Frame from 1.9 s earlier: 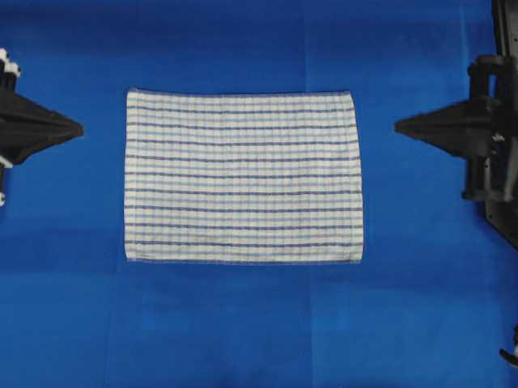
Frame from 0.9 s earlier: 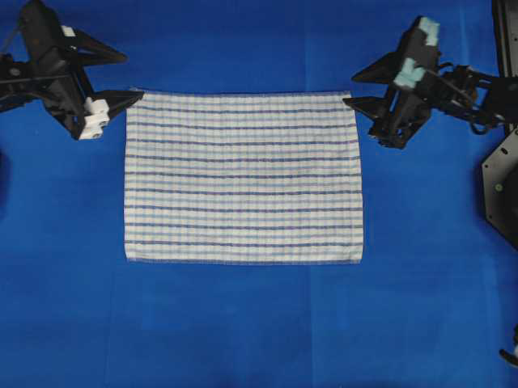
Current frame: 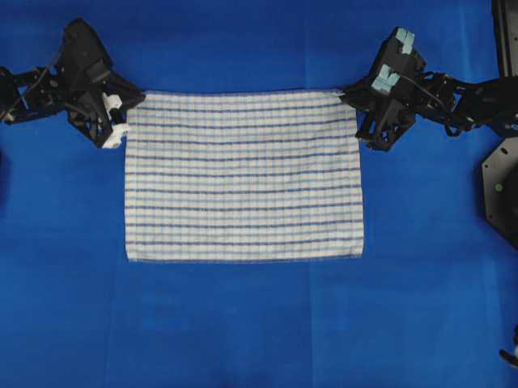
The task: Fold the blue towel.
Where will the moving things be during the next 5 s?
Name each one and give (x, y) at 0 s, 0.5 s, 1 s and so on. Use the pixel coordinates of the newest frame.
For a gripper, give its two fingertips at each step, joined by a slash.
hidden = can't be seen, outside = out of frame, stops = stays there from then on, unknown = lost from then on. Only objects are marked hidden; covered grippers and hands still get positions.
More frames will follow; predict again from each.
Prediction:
blue and white striped towel: (242, 177) (243, 175) (243, 171) (243, 186) (244, 201) (244, 213) stops
robot's left gripper: (141, 95)/(143, 99) (141, 93)/(144, 97) (132, 82)/(135, 87) (133, 126)/(134, 131) (129, 186)/(129, 192) (132, 209)/(132, 215) (143, 227)/(142, 232) (147, 216)/(137, 265) (143, 172)/(142, 218) (141, 153)/(146, 195) (143, 176)/(144, 183)
robot's right gripper: (344, 102)/(351, 92) (344, 96)/(351, 86) (346, 95)/(352, 84) (356, 136)/(361, 124) (361, 190)/(363, 178) (358, 211)/(360, 199) (359, 229)/(361, 216) (357, 257)/(360, 211) (350, 223)/(357, 178) (348, 187)/(362, 147) (352, 178)/(358, 161)

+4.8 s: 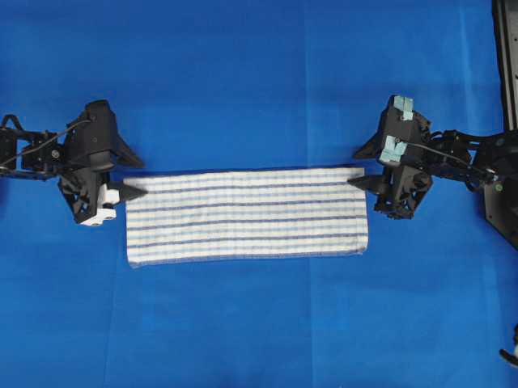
blue and white striped towel: (246, 215) (246, 206) (245, 197) (256, 183) (267, 168) (275, 157) (276, 163) (271, 166) (263, 170) (259, 173) (257, 175)
robot's left gripper: (141, 165)/(144, 193) (143, 178)/(143, 182) (139, 176)/(140, 180) (168, 190)/(168, 195) (251, 219)/(251, 224) (309, 229)/(309, 234) (307, 232)/(307, 237) (275, 243)/(275, 247) (252, 236)/(253, 250) (213, 219)/(218, 267) (185, 162)/(191, 209)
robot's right gripper: (348, 188)/(362, 150) (352, 175)/(356, 163) (356, 173)/(359, 160) (348, 154)/(351, 140) (293, 83)/(298, 70) (289, 47)/(296, 34) (288, 61)/(294, 49) (257, 61)/(263, 49) (231, 65)/(237, 54) (222, 84)/(242, 41) (256, 76)/(275, 30)

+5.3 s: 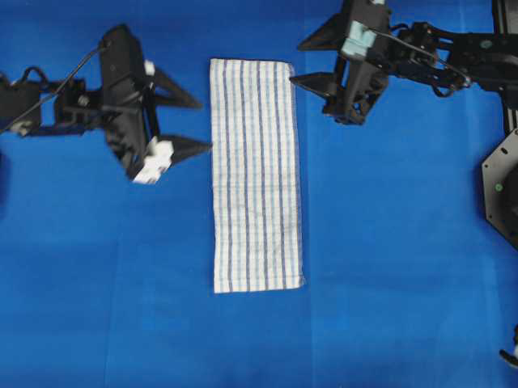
blue and white striped towel: (256, 175) (256, 175) (256, 175) (256, 175) (256, 174) (255, 170) (254, 163) (255, 171) (256, 190) (256, 210) (256, 215)
robot's left gripper: (201, 100)/(212, 148) (214, 72)/(228, 119) (205, 31)/(227, 69) (211, 40)/(233, 74) (226, 65)/(228, 69) (226, 58)/(228, 62) (224, 40)/(226, 45) (241, 79)/(242, 84) (232, 154)/(232, 160) (232, 217)/(231, 223) (232, 239)/(232, 245)
robot's right gripper: (288, 87)/(307, 40) (291, 90)/(310, 44) (280, 82)/(301, 43) (274, 87)/(295, 50) (280, 76)/(287, 64) (278, 69)/(285, 57) (277, 62)/(284, 50) (284, 86)/(290, 72) (290, 150)/(295, 135) (295, 208)/(298, 193) (297, 233)/(299, 218)

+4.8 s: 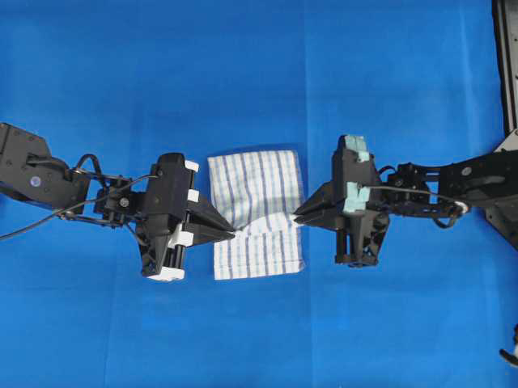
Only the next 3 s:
robot's left gripper: (233, 231)/(232, 237) (229, 251)/(228, 256) (226, 255)/(225, 261) (214, 242)/(200, 298) (169, 179)/(161, 232) (96, 143)/(87, 200) (68, 147)/(60, 200)
robot's right gripper: (298, 225)/(300, 209) (294, 247)/(296, 231) (291, 253)/(294, 238) (297, 287)/(298, 236) (335, 221)/(333, 163) (403, 196)/(400, 138) (413, 191)/(413, 139)

